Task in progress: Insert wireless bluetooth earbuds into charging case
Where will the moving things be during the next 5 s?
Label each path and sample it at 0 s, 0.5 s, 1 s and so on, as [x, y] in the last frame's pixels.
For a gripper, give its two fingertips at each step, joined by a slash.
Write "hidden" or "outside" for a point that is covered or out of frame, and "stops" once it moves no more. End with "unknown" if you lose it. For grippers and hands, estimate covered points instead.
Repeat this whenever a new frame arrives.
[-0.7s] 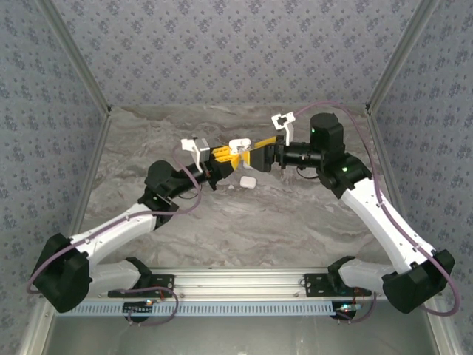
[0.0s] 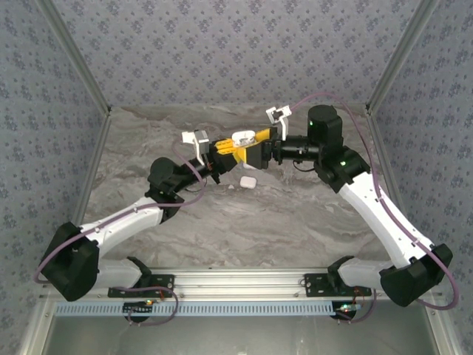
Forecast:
white earbud charging case: [244, 140] [245, 146] [237, 154] [222, 164] [222, 173] [222, 181] stops
robot's left gripper: [241, 143]/[242, 146] [243, 144]/[245, 147] [241, 153]/[243, 155] [219, 172]/[222, 172] [222, 178]/[224, 178] [220, 178]/[225, 176] [213, 176]/[224, 174] [188, 154]/[208, 155] [132, 165]/[160, 158] [124, 174]/[152, 167] [130, 175]/[157, 171]
robot's right gripper: [238, 151]/[247, 139] [241, 152]/[250, 137] [271, 139]/[295, 129] [288, 144]/[314, 144] [289, 145]/[314, 145] [290, 145]/[316, 146] [295, 147]/[321, 148] [314, 152]/[340, 157] [347, 167]/[372, 179] [337, 179]/[362, 187] [313, 172]/[338, 172]

